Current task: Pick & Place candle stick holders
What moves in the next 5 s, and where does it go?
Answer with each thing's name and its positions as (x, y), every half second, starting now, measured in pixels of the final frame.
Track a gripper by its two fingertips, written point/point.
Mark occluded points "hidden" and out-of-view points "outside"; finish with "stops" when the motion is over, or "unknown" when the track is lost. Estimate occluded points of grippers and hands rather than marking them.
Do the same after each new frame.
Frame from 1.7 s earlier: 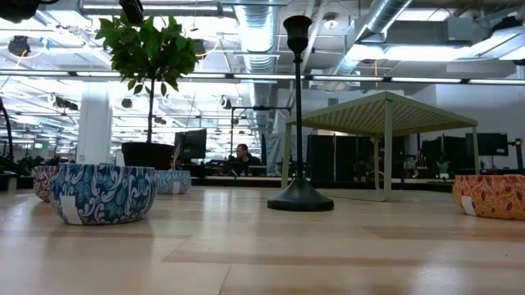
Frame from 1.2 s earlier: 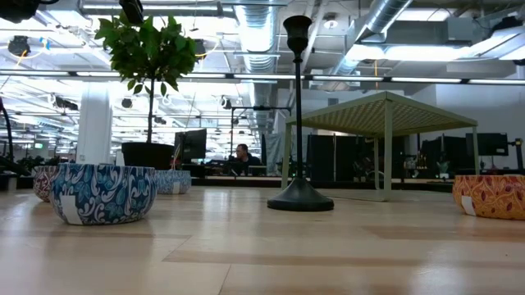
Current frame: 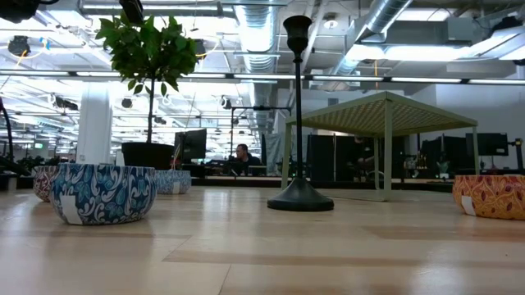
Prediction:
black candlestick holder: hidden hidden hidden (424, 18) (399, 31) (374, 43) (349, 56) (346, 58) (342, 61) (338, 62) (330, 62)
right gripper: outside outside outside outside outside outside (367, 6)/(372, 10) (365, 6)/(369, 14) (362, 6)/(366, 17) (360, 7)/(364, 20) outside

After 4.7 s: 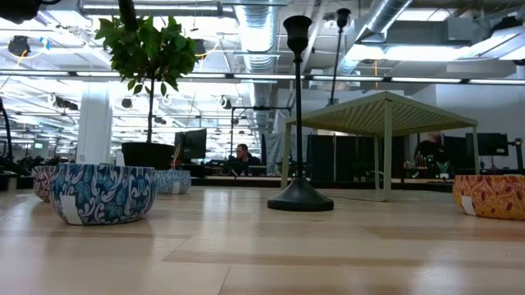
black candlestick holder: (336, 62) (326, 62) (326, 62) (328, 62) (330, 62) (331, 62) (331, 62) (336, 58) (357, 51) (362, 60) (363, 68)
left gripper: outside (261, 30)/(264, 26) (288, 40)/(295, 27) (305, 61)/(314, 50) (322, 82)/(333, 72) (329, 83)/(334, 79) (331, 83)/(336, 80) (336, 77)/(341, 74) (357, 68)/(363, 65) (361, 78)/(367, 76) (361, 88)/(367, 86)

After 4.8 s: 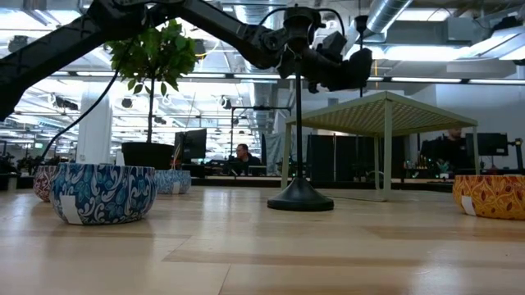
black candlestick holder: (361, 67) (364, 70) (364, 70) (362, 70) (362, 70) (363, 71) (370, 75) (377, 78) stops
left gripper: (360, 85)/(366, 84) (361, 91)/(368, 89) (356, 87)/(369, 83) (338, 61)/(351, 54) outside outside outside outside outside outside outside
right gripper: outside outside outside (396, 19)/(404, 27) (373, 47)/(383, 54) (355, 73)/(366, 79) (362, 80)/(371, 84) (369, 88)/(376, 90) (374, 90)/(380, 92) (372, 89)/(383, 93) (405, 64)/(418, 69)

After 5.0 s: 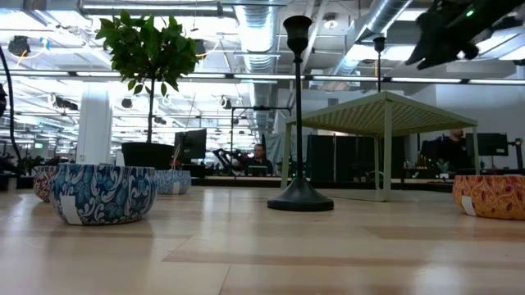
left gripper: outside (174, 34)/(221, 36) (100, 47)/(145, 33) (78, 39)/(100, 32) outside outside outside outside outside outside outside
right gripper: (405, 64)/(418, 69) (450, 57)/(457, 67) (452, 55)/(458, 66) stops

